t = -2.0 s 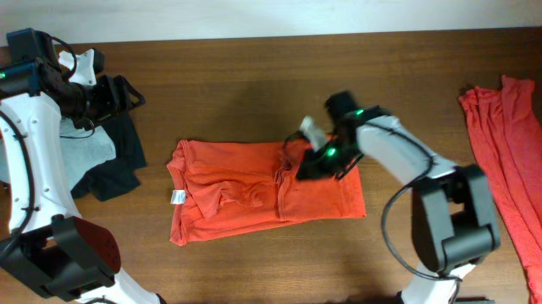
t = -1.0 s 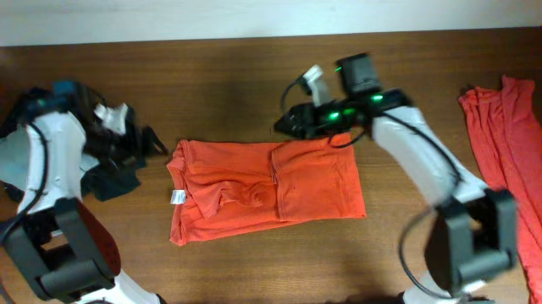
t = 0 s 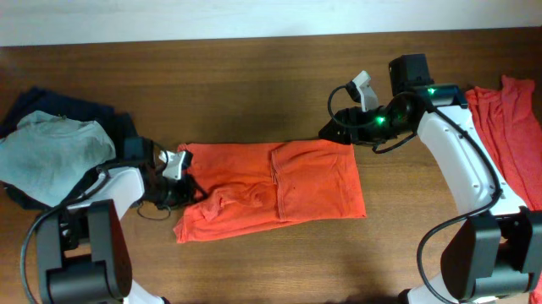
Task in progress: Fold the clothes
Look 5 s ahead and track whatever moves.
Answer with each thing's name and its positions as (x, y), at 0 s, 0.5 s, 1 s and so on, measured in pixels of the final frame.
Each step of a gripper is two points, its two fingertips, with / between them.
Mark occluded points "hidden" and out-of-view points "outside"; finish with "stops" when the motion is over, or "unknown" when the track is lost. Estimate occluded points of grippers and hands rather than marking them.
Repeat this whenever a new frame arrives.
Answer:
orange-red T-shirt with white logo: (269, 189) (235, 189) (217, 180) (225, 182) stops
robot's left gripper: (201, 198)/(204, 197) (170, 180)/(170, 180) (214, 166)/(215, 166) (231, 169)/(256, 180) (171, 127)/(185, 126) (141, 129)/(144, 128) (137, 122)/(140, 121) (136, 127)/(143, 124) (158, 153)/(162, 151) (138, 137)/(146, 135) (135, 138)/(144, 134)
robot's right gripper: (321, 135)/(335, 137) (345, 142)/(363, 142) (360, 144)/(379, 146) (360, 145)/(379, 148) (305, 151)/(314, 147) (219, 188)/(223, 183) (216, 195)/(216, 194) (238, 166)/(243, 162) (229, 147)/(236, 142) (227, 163)/(228, 163) (276, 143)/(280, 142)

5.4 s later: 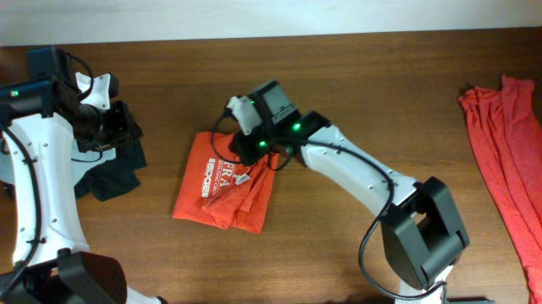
robot's left gripper: (133, 136)/(144, 132) (133, 137)/(144, 133) (133, 137)/(144, 133) (133, 137)/(144, 133) (131, 133)/(142, 129) (130, 133)/(143, 129) (128, 134)/(145, 128) (125, 135)/(148, 128) stops
robot's right gripper: (229, 148)/(230, 148) (266, 161)/(266, 161) (260, 161)/(260, 161) (232, 215)/(232, 215) (230, 184)/(230, 184) (235, 205)/(235, 205) (259, 177)/(260, 177) (262, 205)/(263, 204) (269, 203)/(274, 198) (255, 228)/(258, 224) (266, 228)/(277, 218)

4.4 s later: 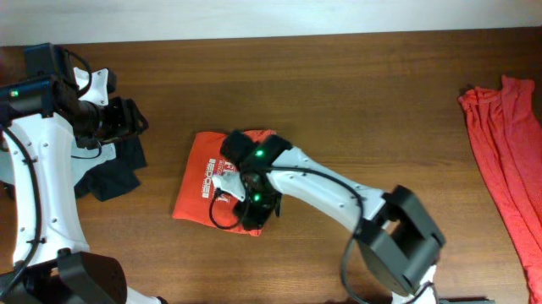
robot's left gripper: (122, 132)/(149, 124) (122, 133)/(149, 124) (122, 133)/(149, 124) (121, 133)/(150, 124) (121, 133)/(150, 124) (121, 132)/(150, 123) (121, 132)/(150, 123) (121, 132)/(150, 123) (121, 132)/(150, 123) (126, 131)/(155, 122) (168, 116)/(195, 116)
robot's right gripper: (246, 229)/(252, 220) (272, 222)/(281, 214) (244, 236)/(252, 225) (270, 230)/(271, 229) (265, 226)/(271, 220) (236, 212)/(237, 212) (267, 204)/(267, 204) (249, 192)/(250, 191) (288, 180)/(288, 180) (268, 162)/(268, 162) (289, 150)/(292, 149)

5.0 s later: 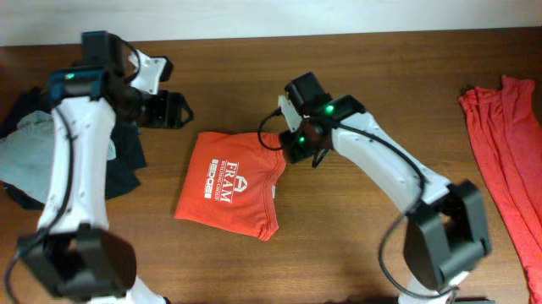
orange-red T-shirt with white logo: (230, 182) (230, 182) (230, 182) (242, 183) (251, 184) (254, 185) (267, 189) (273, 191) (273, 191) (268, 188) (232, 160)
robot's left gripper: (168, 116)/(195, 116) (201, 133)/(219, 133) (209, 136)/(209, 136) (206, 139)/(207, 139) (167, 132)/(184, 127) (208, 167)/(227, 165) (233, 182)/(238, 182) (239, 183)/(240, 183) (239, 179)/(248, 175) (258, 187)/(259, 187) (222, 144)/(224, 144)
robot's right gripper: (289, 150)/(292, 149) (281, 146)/(281, 145) (256, 145)/(256, 145) (280, 157)/(280, 157) (308, 147)/(327, 145) (330, 150)/(356, 150) (323, 151)/(347, 150) (278, 172)/(279, 172) (272, 185)/(272, 185) (271, 186)/(271, 186) (288, 155)/(288, 155)

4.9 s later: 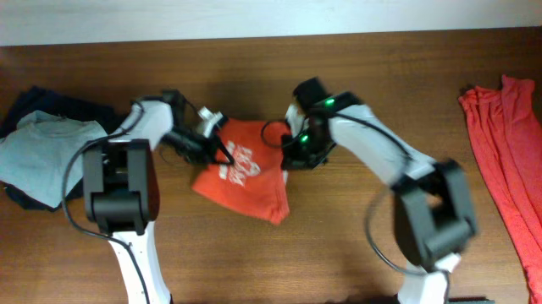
orange-red T-shirt with white logo: (245, 168) (179, 130) (103, 128) (62, 146) (58, 152) (58, 152) (47, 159) stops
robot's left gripper: (231, 163)/(233, 163) (175, 106)/(177, 106) (73, 127)/(75, 125) (12, 155)/(17, 148) outside (13, 120)/(13, 120) (12, 161)/(12, 161) (15, 83)/(28, 80) (121, 108)/(174, 121) stops
robot's right gripper: (282, 170)/(282, 170) (295, 156)/(295, 156) (296, 156)/(296, 156) (296, 154)/(296, 154) (298, 158)/(298, 158) (301, 157)/(301, 157) (303, 160)/(303, 160) (304, 141)/(307, 140) (381, 126)/(430, 118) (375, 131)/(421, 127) (370, 127)/(415, 126)

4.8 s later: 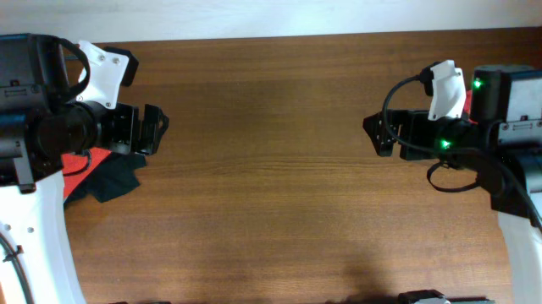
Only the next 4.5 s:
robot's left gripper: (122, 111)/(175, 123) (122, 111)/(175, 124) (121, 112)/(174, 124) (121, 112)/(174, 124) (121, 112)/(174, 124) (120, 113)/(173, 125) (108, 91)/(166, 107) (138, 182)/(187, 194) (151, 193)/(197, 204) (155, 192)/(200, 205)
robot's right gripper: (365, 123)/(410, 122) (421, 147)/(483, 140) (377, 212)/(422, 204) (368, 213)/(409, 205) stops

